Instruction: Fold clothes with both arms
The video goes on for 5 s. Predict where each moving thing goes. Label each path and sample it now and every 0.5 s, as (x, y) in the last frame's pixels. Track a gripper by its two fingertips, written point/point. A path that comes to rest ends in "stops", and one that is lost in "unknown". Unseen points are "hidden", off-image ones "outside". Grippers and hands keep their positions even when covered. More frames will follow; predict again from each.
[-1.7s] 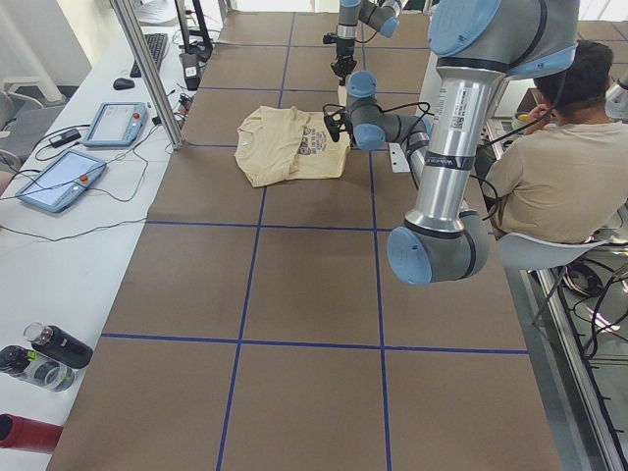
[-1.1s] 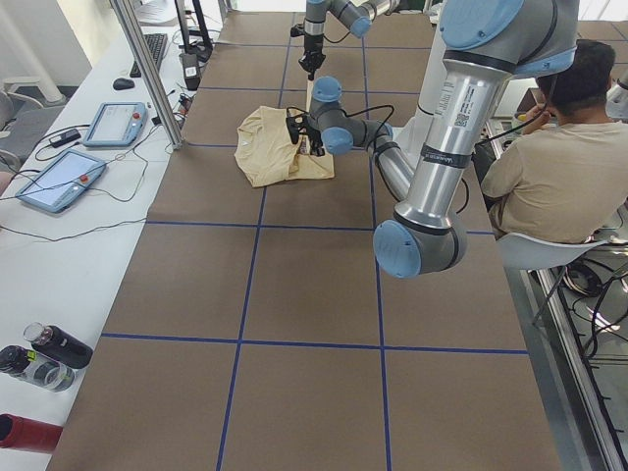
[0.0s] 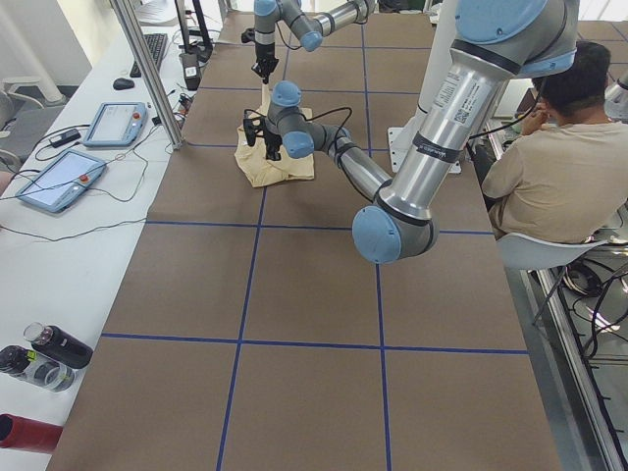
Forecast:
robot's left gripper: (269, 157)/(269, 157) (254, 167)/(254, 167) (245, 174)/(245, 174) (243, 177)/(242, 176) (243, 178)/(243, 178) (245, 179)/(244, 178) (237, 179)/(237, 176) (238, 172)/(236, 165) (243, 173)/(241, 166) stops
robot's right gripper: (266, 83)/(267, 83) (262, 93)/(262, 93) (263, 102)/(263, 102) (263, 104)/(263, 104) (262, 105)/(263, 105) (259, 106)/(262, 104) (254, 104)/(260, 100) (270, 101)/(280, 96) (291, 107)/(303, 102) (298, 113)/(310, 109) (309, 114)/(320, 111)

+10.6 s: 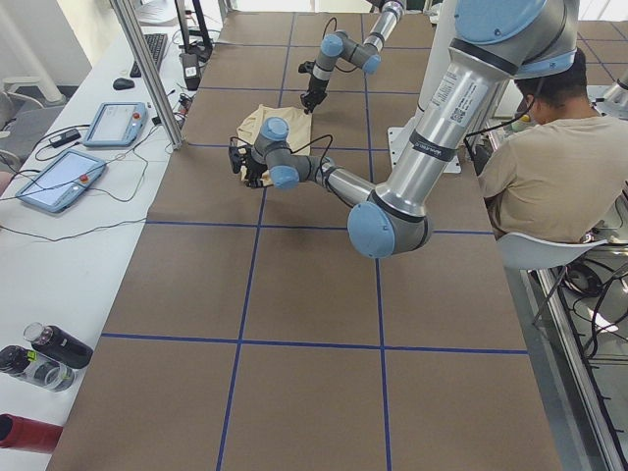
pale yellow T-shirt: (275, 145) (277, 144) (292, 138) (315, 130) (315, 130) (314, 131) (314, 131) (314, 131) (314, 131) (313, 131) (308, 133)
robot's left gripper: (249, 186)/(247, 179) (250, 186)/(248, 179) (250, 182)/(249, 176) (261, 164)/(259, 157) (290, 158)/(288, 151) (306, 167)/(303, 158) (314, 170)/(310, 161) (319, 171)/(315, 162) (320, 170)/(317, 164) (316, 166)/(316, 166) (293, 166)/(293, 166)
robot's right gripper: (306, 113)/(310, 112) (309, 111)/(309, 110) (334, 104)/(334, 103) (367, 105)/(368, 105) (370, 103)/(379, 96) (336, 86)/(351, 81) (326, 85)/(341, 80) (325, 85)/(340, 80) (325, 85)/(340, 79) (321, 80)/(337, 75) (320, 78)/(336, 73)

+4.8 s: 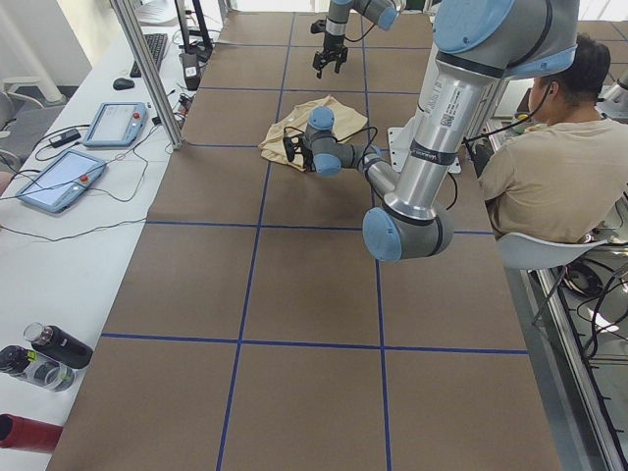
pale yellow T-shirt: (312, 132) (301, 136) (294, 138) (291, 139) stops
robot's left gripper: (305, 166)/(305, 166) (266, 158)/(266, 158) (237, 150)/(237, 150) (231, 157)/(232, 146) (242, 168)/(243, 156) (253, 186)/(254, 174) (255, 195)/(255, 183) stops
robot's right gripper: (320, 78)/(336, 73) (319, 78)/(335, 73) (317, 81)/(333, 76) (311, 93)/(326, 88) (327, 113)/(336, 103) (339, 122)/(335, 109) (337, 128)/(332, 119) (337, 129)/(334, 125) (336, 127)/(334, 124) (336, 123)/(336, 123) (341, 122)/(341, 122)

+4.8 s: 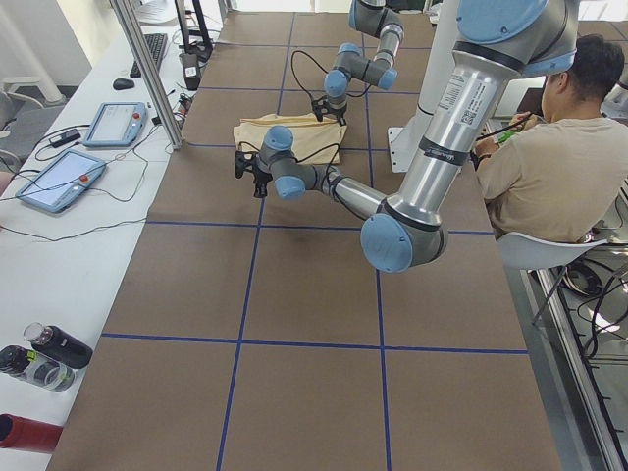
robot's left gripper: (256, 196)/(256, 183) (254, 194)/(254, 182) (253, 193)/(253, 181) (253, 192)/(253, 180) (253, 191)/(253, 179) (252, 190)/(252, 178) (252, 189)/(252, 177) (252, 187)/(252, 175) (252, 185)/(252, 173) stops
robot's right gripper: (340, 121)/(340, 120) (338, 120)/(338, 119) (334, 117)/(337, 110) (327, 120)/(335, 113) stops

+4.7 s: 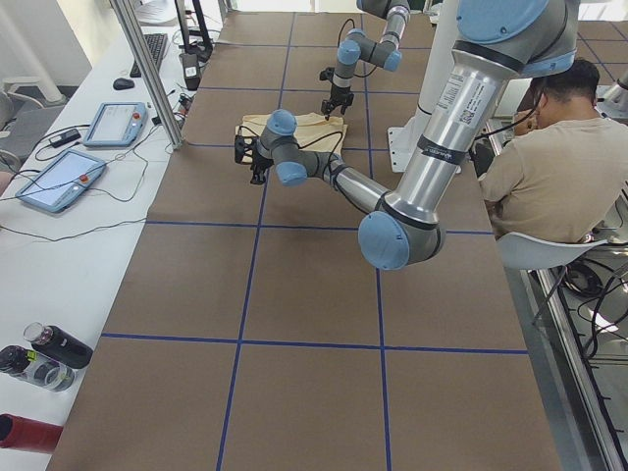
robot's left gripper: (253, 182)/(253, 170) (253, 182)/(253, 170) (253, 183)/(253, 170) (254, 183)/(253, 170) (253, 183)/(253, 170) (254, 180)/(254, 168) (260, 176)/(259, 163) (301, 159)/(297, 147) (336, 158)/(329, 148) (346, 157)/(339, 148) (348, 158)/(342, 149)

